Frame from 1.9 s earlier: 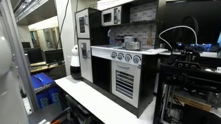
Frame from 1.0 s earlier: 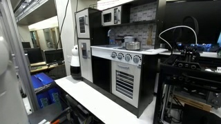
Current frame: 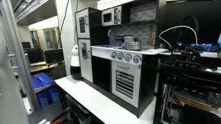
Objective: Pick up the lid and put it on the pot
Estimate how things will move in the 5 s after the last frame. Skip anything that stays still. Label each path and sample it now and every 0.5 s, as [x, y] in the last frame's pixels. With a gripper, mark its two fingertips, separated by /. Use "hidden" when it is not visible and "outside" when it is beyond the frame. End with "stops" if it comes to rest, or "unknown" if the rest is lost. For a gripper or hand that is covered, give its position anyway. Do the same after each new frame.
black robot gripper: outside outside [117, 6]/[130, 1] [119, 10]/[133, 4] [121, 9]/[135, 3] [125, 8]/[138, 2] [129, 8]/[141, 2] [133, 10]/[144, 4] [134, 12]/[145, 6] [135, 13]/[146, 7] [134, 14]/[144, 8]

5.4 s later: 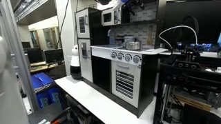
glass pot lid: [139, 21] [139, 21] [139, 21] [139, 21] [139, 21] [139, 21] [139, 21] [139, 21] [139, 21] [139, 21] [138, 17]
black robot gripper: [134, 15]/[144, 9] [135, 16]/[145, 11] [137, 18]/[146, 13] [138, 19]/[147, 15] [137, 19]/[145, 15] [136, 20]/[144, 15] [136, 20]/[144, 17] [137, 20]/[143, 18] [139, 20]/[142, 19] [139, 19]/[141, 19] [137, 15]/[139, 14]

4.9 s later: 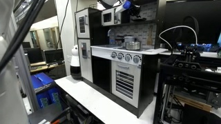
glass pot lid: [139, 19] [135, 9] [129, 6] [122, 9] [118, 17] [122, 22] [126, 27] [129, 29] [133, 31] [133, 35] [133, 35]
black robot gripper: [138, 18]/[140, 17] [134, 7]/[136, 6] [127, 4]/[130, 3] [119, 7]/[122, 6] [116, 14]/[118, 13] [120, 19]/[122, 18] [124, 24]/[126, 23] [128, 27]/[130, 26] [132, 29]/[134, 29] [132, 33]/[134, 32] [132, 34]/[134, 33]

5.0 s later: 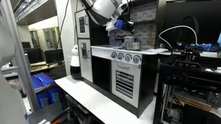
glass pot lid: [133, 35] [132, 38] [132, 39] [133, 39] [133, 40] [133, 40] stops
black robot gripper: [132, 34]/[134, 33] [131, 36]/[133, 35] [131, 37]/[134, 36] [132, 38]/[134, 37] [133, 39]/[135, 38] [132, 39]/[134, 38] [132, 40]/[134, 39] [132, 41]/[134, 40] [131, 41]/[135, 40] [128, 40]/[137, 38] [122, 38]/[132, 36]

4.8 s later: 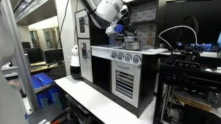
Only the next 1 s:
black robot gripper: [127, 37]/[136, 35] [114, 38]/[125, 37] [107, 26]/[118, 27]

